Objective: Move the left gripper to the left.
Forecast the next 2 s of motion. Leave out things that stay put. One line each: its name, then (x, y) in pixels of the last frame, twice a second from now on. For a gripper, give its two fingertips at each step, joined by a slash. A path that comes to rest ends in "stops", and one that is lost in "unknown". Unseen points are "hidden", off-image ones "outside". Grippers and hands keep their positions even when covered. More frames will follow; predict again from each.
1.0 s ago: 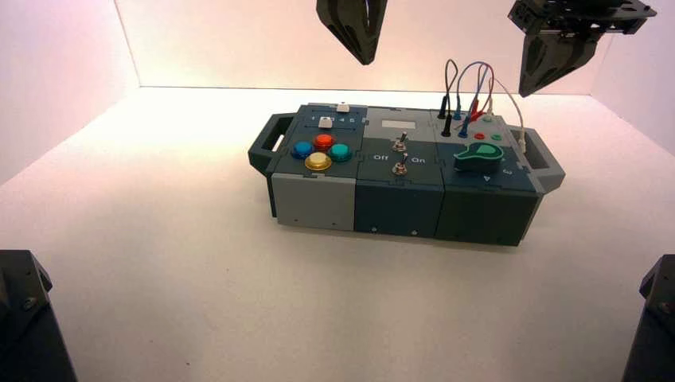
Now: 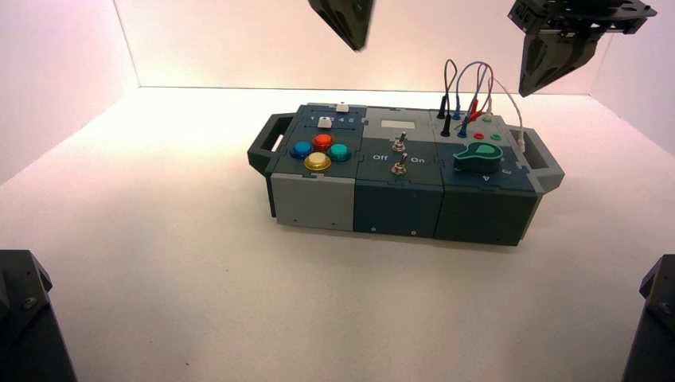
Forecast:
left gripper: (354, 50)/(359, 50) (284, 17)/(288, 16) (181, 13)/(186, 12) (144, 12)/(148, 11) (129, 12)/(134, 11)

